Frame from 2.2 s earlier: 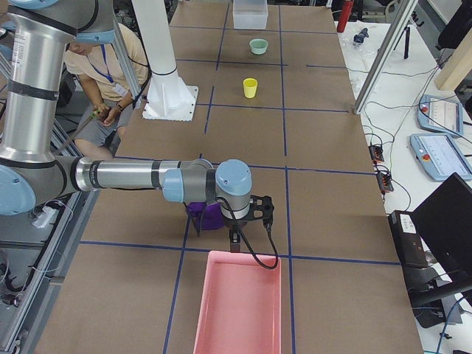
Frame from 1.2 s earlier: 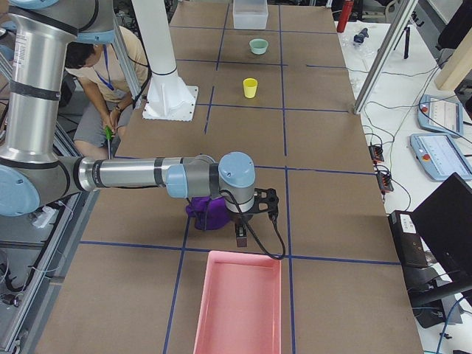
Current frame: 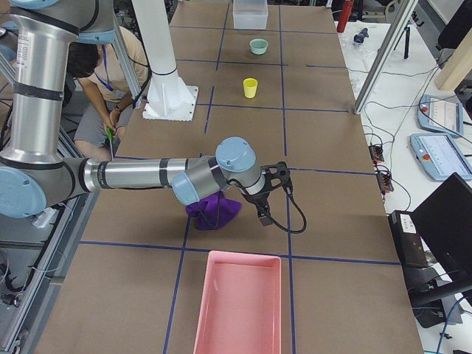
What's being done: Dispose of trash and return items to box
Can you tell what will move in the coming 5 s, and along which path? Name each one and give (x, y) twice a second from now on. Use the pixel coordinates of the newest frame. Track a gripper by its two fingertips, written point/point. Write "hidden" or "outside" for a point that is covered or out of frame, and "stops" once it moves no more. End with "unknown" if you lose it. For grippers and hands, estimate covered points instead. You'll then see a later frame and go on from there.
robot's left gripper: (285, 2)/(280, 6) (271, 31)/(268, 33) (256, 55)/(259, 60) (252, 71)/(255, 75) (246, 77)/(248, 81) (245, 79)/(246, 81) (244, 80)/(245, 81) (246, 78)/(247, 80) (250, 75)/(251, 78) (251, 78)/(253, 81) (250, 82)/(251, 84)
robot's right gripper: (264, 196)/(270, 220) (267, 188)/(275, 212) (269, 183)/(276, 207) (269, 184)/(276, 207) (268, 185)/(276, 208) (268, 187)/(275, 210) (268, 187)/(275, 211) stops

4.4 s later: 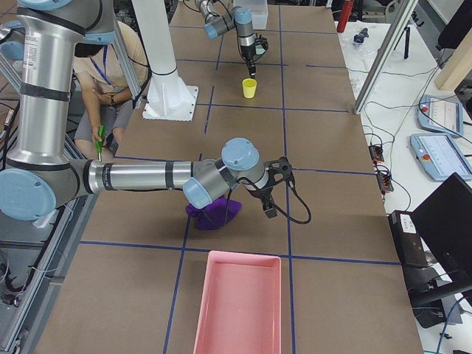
yellow cup: (249, 88) (252, 83) (254, 79) (257, 70) (259, 46) (262, 23) (262, 5) (253, 4) (249, 6) (245, 9) (244, 10)
robot's left gripper: (251, 77)/(253, 80) (250, 81)/(252, 84) (249, 83)/(249, 83) (261, 60)/(261, 61) (275, 24)/(275, 25) (276, 1)/(276, 1) (262, 3)/(262, 3) (255, 2)/(255, 2) (252, 4)/(252, 4) (247, 8)/(246, 8) (247, 8)/(243, 11)
robot's right gripper: (267, 189)/(274, 212) (267, 190)/(274, 213) (266, 191)/(273, 215) (266, 191)/(274, 214) (274, 166)/(286, 186) (269, 147)/(282, 164) (270, 146)/(284, 162) (270, 146)/(284, 162) (270, 147)/(284, 163) stops

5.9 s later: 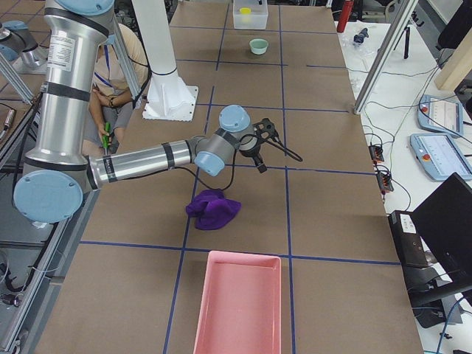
purple cloth: (212, 209) (213, 209) (213, 209) (213, 209) (233, 223) (254, 236) (253, 262) (247, 290) (245, 302) stops
robot's left gripper: (268, 1)/(260, 7) outside/(268, 4) outside/(270, 2) outside/(270, 2) outside/(270, 2) outside outside outside/(275, 2) (275, 11)/(271, 17) (264, 29)/(263, 34) (261, 36)/(260, 40)
robot's right gripper: (251, 152)/(262, 170) (225, 180)/(233, 197) (216, 196)/(224, 211) (217, 197)/(220, 201) (229, 196)/(230, 196) (258, 215)/(258, 215) (262, 260)/(263, 261) (254, 236)/(264, 254) (263, 175)/(270, 198) (265, 158)/(271, 180) (264, 158)/(271, 179)

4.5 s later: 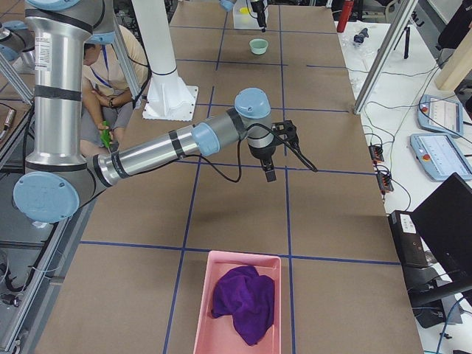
light green bowl: (258, 46) (258, 46) (258, 46) (258, 42) (262, 23) hidden hidden (254, 1) (254, 2) (255, 5) (256, 8)
robot's left gripper: (264, 30)/(263, 34) (261, 36)/(260, 40) (259, 42)/(258, 44) (257, 43)/(257, 43) (264, 25)/(264, 25) outside outside outside outside outside outside

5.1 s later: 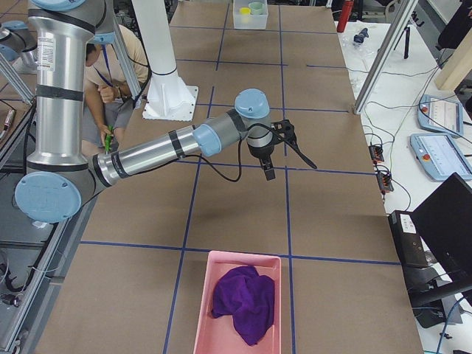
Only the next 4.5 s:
robot's right gripper: (263, 157)/(270, 178) (262, 158)/(270, 178) (259, 162)/(265, 183) (245, 171)/(250, 193) (230, 192)/(232, 216) (224, 213)/(228, 237) (229, 199)/(232, 223) (233, 191)/(235, 215) (238, 193)/(240, 217) (236, 195)/(239, 218)

